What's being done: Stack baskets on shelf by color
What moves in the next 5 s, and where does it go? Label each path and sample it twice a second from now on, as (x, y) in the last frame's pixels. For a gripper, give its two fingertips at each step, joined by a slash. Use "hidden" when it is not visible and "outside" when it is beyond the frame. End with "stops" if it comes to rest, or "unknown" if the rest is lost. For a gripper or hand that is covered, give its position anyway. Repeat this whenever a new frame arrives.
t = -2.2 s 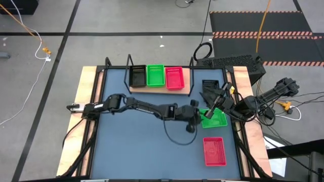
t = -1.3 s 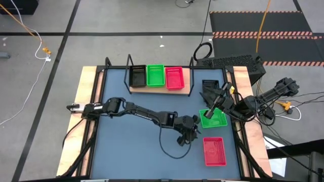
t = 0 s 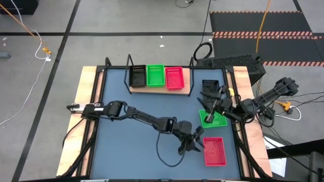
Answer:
pink plastic basket: (215, 151) (215, 151) (214, 152) (213, 152) (213, 153) (214, 152) (215, 151) (212, 146) (199, 134) (184, 121) (182, 119)
robot's left gripper: (204, 149)/(201, 153) (206, 147)/(202, 151) (206, 143)/(202, 147) (206, 142)/(202, 146) (205, 140)/(202, 144) (203, 144)/(201, 146) (202, 149)/(201, 149) (203, 144)/(203, 144) (191, 133)/(190, 133) (169, 120)/(169, 120) (167, 119)/(167, 119)

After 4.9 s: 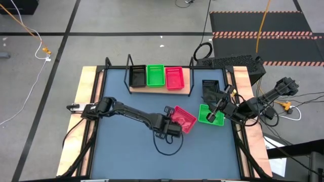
pink plastic basket: (182, 119) (183, 119) (182, 120) (182, 120) (183, 120) (189, 125) stops
robot's left gripper: (169, 119)/(169, 120) (192, 119)/(191, 119) (194, 112)/(192, 115) (191, 111)/(189, 114) (188, 113)/(188, 113) (193, 116)/(193, 116) (193, 115)/(192, 119) (197, 118)/(195, 123) (201, 109)/(200, 113) (204, 111)/(203, 115) (208, 113)/(206, 117)

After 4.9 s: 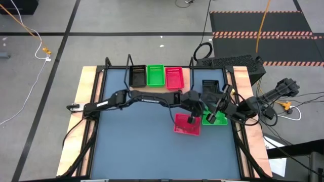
pink plastic basket: (187, 124) (187, 124) (187, 124) (186, 125) (179, 130) (178, 128) (180, 124) (179, 126) (178, 127) (177, 129) (176, 130)
green plastic basket: (214, 116) (214, 116) (214, 116) (214, 116) (214, 116) (214, 116) (214, 116) (214, 116) (211, 116) (209, 116) (207, 118)
robot's left gripper: (207, 112)/(206, 115) (207, 117)/(206, 121) (209, 114)/(207, 120) (207, 116)/(204, 122) (201, 131)/(197, 136) (206, 117)/(202, 123) (204, 116)/(199, 120) (203, 120)/(200, 122) (205, 122)/(203, 124) (202, 118)/(200, 120) (202, 128)/(200, 129)

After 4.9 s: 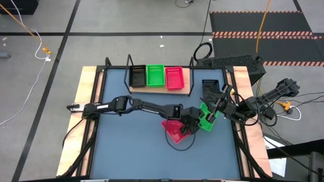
green plastic basket: (207, 117) (211, 124) (207, 106) (200, 108) (179, 102) (161, 79) (156, 71) (155, 71) (155, 73) stops
robot's left gripper: (202, 125)/(200, 127) (202, 131)/(202, 131) (201, 118)/(201, 118) (196, 122)/(196, 122) (176, 115)/(176, 115) (160, 87)/(160, 87) (156, 79)/(156, 80) (156, 81)/(156, 82) (155, 79)/(155, 81) (156, 79)/(156, 86) (166, 96)/(165, 102)

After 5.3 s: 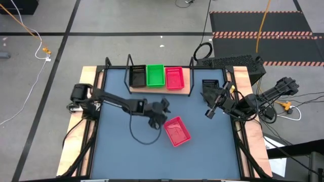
pink plastic basket: (177, 131) (183, 139) (183, 139) (182, 138) (182, 140) (181, 140) (180, 138) (179, 137) (176, 129) (176, 111) (176, 92)
robot's left gripper: (171, 112)/(167, 117) (178, 120)/(176, 126) (189, 118)/(190, 124) (198, 143)/(198, 150) (192, 142)/(194, 148) (190, 148)/(192, 155) (189, 148)/(190, 155) (184, 147)/(185, 153) (180, 149)/(180, 149) (176, 136)/(176, 136) (178, 98)/(178, 98)
robot's right gripper: (201, 94)/(204, 88) (201, 94)/(204, 89) (201, 94)/(204, 88) (196, 99)/(198, 94) (197, 109)/(199, 103) (199, 108)/(200, 103) (199, 108)/(200, 103) (199, 108)/(200, 103) (199, 108)/(201, 102) (199, 108)/(201, 102) (199, 101)/(202, 95)

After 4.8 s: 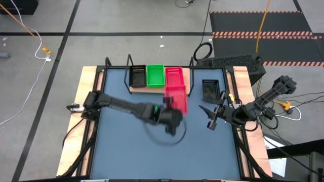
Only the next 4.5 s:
pink plastic basket: (176, 100) (176, 81) (175, 71) (175, 75) (174, 77) stops
robot's left gripper: (178, 113)/(178, 113) (179, 84)/(179, 84) (177, 80)/(177, 80) (177, 85)/(177, 86) (176, 82)/(177, 87) (184, 84)/(183, 93) (196, 115)/(192, 121) (210, 112)/(208, 119) (213, 101)/(213, 108) (210, 99)/(209, 105)
robot's right gripper: (199, 104)/(202, 99) (201, 93)/(205, 88) (203, 87)/(207, 83) stops

